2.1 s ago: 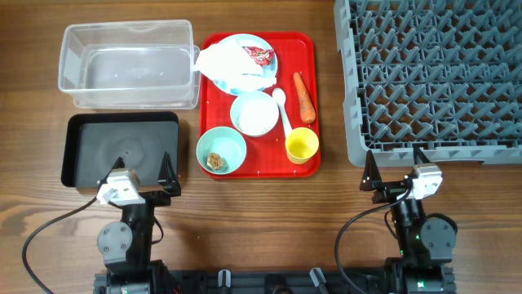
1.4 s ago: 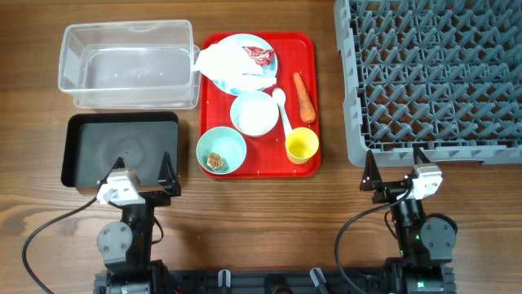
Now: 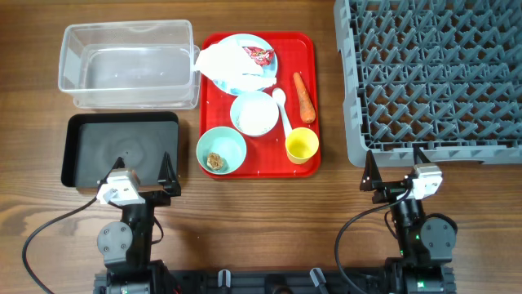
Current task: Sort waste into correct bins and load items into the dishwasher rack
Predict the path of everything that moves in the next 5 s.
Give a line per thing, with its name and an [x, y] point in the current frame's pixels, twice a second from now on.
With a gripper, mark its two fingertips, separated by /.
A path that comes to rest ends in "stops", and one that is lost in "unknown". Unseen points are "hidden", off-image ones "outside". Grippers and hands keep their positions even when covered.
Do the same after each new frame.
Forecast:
green bowl: [221, 150] [221, 150] [221, 150] [221, 150] [221, 150] [221, 150] [221, 150] [221, 150] [202, 149] [125, 144] [111, 129]
brown food scrap: [215, 162] [215, 162] [215, 162] [215, 162] [215, 162] [215, 162] [215, 162] [215, 161] [196, 159] [126, 153] hidden
red wrapper: [258, 56] [258, 56] [258, 56] [258, 56] [258, 56] [258, 58] [259, 58] [258, 61] [257, 66] stops
robot's left gripper: [122, 158]/[164, 153] [122, 158]/[164, 153] [122, 158]/[164, 153] [124, 156]/[166, 153] [106, 116]/[158, 119] [114, 70]/[159, 63] [227, 124]/[256, 126] [243, 164]/[246, 164] [241, 148]/[241, 148] [140, 132]/[140, 132] [116, 119]/[116, 119]
robot's right gripper: [370, 151]/[414, 148] [370, 151]/[414, 148] [370, 151]/[414, 148] [374, 148]/[418, 146] [414, 99]/[473, 96] [376, 8]/[425, 4] [368, 26]/[410, 30] [370, 26]/[414, 31] [373, 26]/[417, 31] stops

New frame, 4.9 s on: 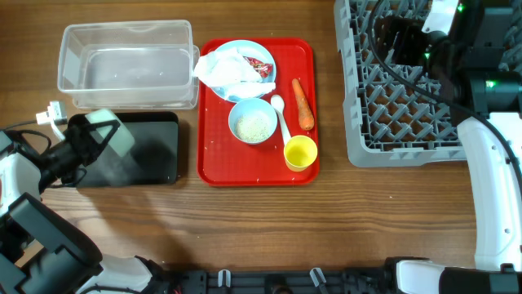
green bowl: [112, 132] [111, 124] [138, 123] [182, 125] [203, 143] [220, 157] stops
light blue bowl: [253, 121] [253, 121] [253, 121] [253, 121] [253, 121] [253, 121] [253, 121] [253, 121] [208, 119] [152, 140] [129, 153]
white rice: [253, 127] [253, 127] [253, 127] [253, 127] hidden hidden [253, 127] hidden hidden [149, 147] [124, 161]
robot's left gripper: [119, 123]/[119, 123] [113, 115]/[113, 115] [117, 121]/[117, 121] [233, 134]/[233, 134] [230, 155]/[252, 158] [246, 122]/[264, 135] [262, 123]/[277, 136] [272, 132]/[273, 132] [269, 107]/[269, 107] [171, 123]/[171, 123] [132, 137]/[132, 137]
robot's right gripper: [376, 25]/[421, 31] [376, 28]/[420, 33] [375, 31]/[420, 36] [375, 31]/[420, 37] [375, 32]/[420, 38] [375, 33]/[420, 38] [375, 32]/[420, 38] [375, 32]/[420, 38] [377, 32]/[422, 38] [376, 35]/[421, 41] [376, 40]/[420, 46]

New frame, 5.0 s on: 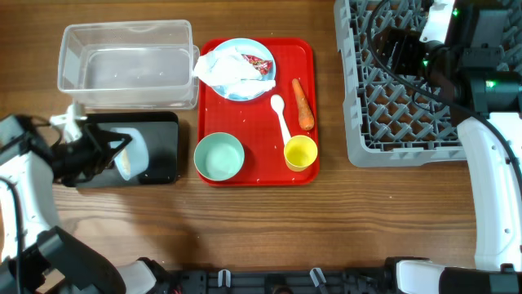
light blue bowl: [129, 153] [102, 136] [107, 135] [111, 135] [136, 123] [203, 95] [237, 111] [251, 117] stops
white rice: [124, 161] [104, 167] [106, 166] [108, 165] [108, 162] [107, 156] stops
robot's left gripper: [132, 137]/[132, 137] [95, 129]/[95, 129] [95, 126]/[95, 126] [97, 127]/[97, 127] [106, 123]/[106, 123] [250, 98]/[250, 98] [252, 112]/[271, 118] [251, 99]/[284, 106] [234, 79]/[272, 80] stops
robot's right gripper: [376, 40]/[420, 46] [376, 41]/[420, 47] [375, 41]/[420, 47] [375, 41]/[420, 47] [376, 40]/[420, 47] [375, 41]/[420, 47] [375, 43]/[420, 50] [374, 47]/[417, 56] stops

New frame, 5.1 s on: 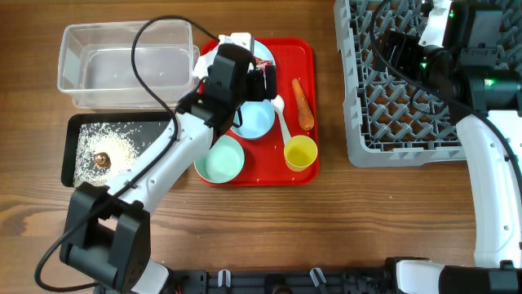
large crumpled white napkin: [225, 67] [225, 67] [225, 67] hidden hidden hidden [158, 69] stops
red wrapper: [257, 64] [257, 64] [257, 64] [271, 61] [284, 59] stops
robot's left gripper: [234, 70]/[273, 71] [204, 40]/[246, 40] [221, 60]/[253, 74] [246, 68]/[246, 68] [236, 42]/[236, 42] [163, 40]/[163, 40] [132, 33]/[173, 27] [208, 39]/[248, 44] [219, 48]/[257, 55] [240, 59]/[275, 71] [227, 87]/[256, 94]
robot's right gripper: [374, 45]/[418, 55] [374, 47]/[417, 57] [373, 55]/[416, 65] stops

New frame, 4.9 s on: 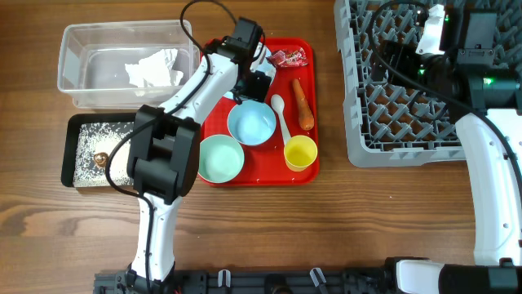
small crumpled white napkin: [248, 82] [251, 81] [192, 32] [179, 38] [180, 61] [181, 69] stops
red wrapper: [287, 58] [287, 58] [287, 58] [287, 58] [287, 58] [287, 58] [287, 58] [285, 56] [268, 42] [226, 46] [146, 76]
robot's left gripper: [235, 85]/[263, 94] [234, 82]/[250, 85] [195, 27]/[196, 27] [148, 57]/[187, 54] [230, 34]/[268, 40] [244, 29]/[281, 36] [254, 47]/[285, 52] [268, 57]/[284, 59] [276, 55]/[276, 55] [167, 47]/[167, 47] [109, 62]/[140, 49]

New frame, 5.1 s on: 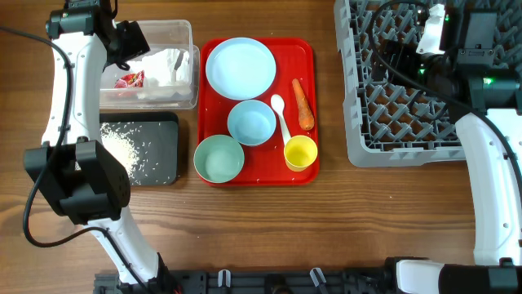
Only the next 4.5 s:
robot's left gripper: [108, 61]/[141, 48] [154, 46]/[193, 40] [214, 56]/[256, 59] [218, 59]/[259, 62] [248, 79]/[287, 91] [255, 82]/[292, 96] [251, 92]/[288, 106] [265, 122]/[298, 141] [278, 136]/[304, 152] [286, 144]/[295, 148]

